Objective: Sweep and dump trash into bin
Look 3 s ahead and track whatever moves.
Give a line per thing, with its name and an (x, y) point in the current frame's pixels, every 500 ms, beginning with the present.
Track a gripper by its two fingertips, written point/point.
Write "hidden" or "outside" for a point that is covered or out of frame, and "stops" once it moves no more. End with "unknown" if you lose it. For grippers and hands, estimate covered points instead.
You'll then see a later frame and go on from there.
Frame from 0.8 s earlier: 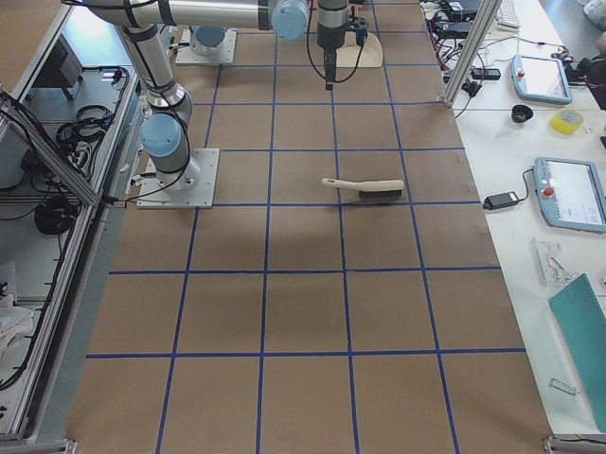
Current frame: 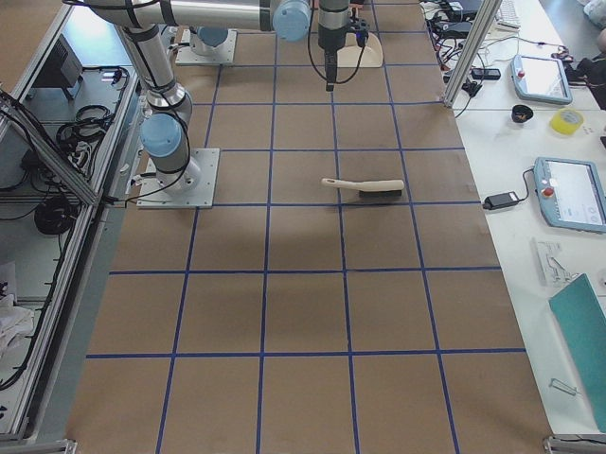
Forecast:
robot's right gripper: (329, 73)/(330, 91) (329, 73)/(330, 91) (329, 71)/(329, 89) (325, 66)/(325, 85) (317, 59)/(317, 78) (319, 60)/(319, 80) (320, 65)/(321, 84)

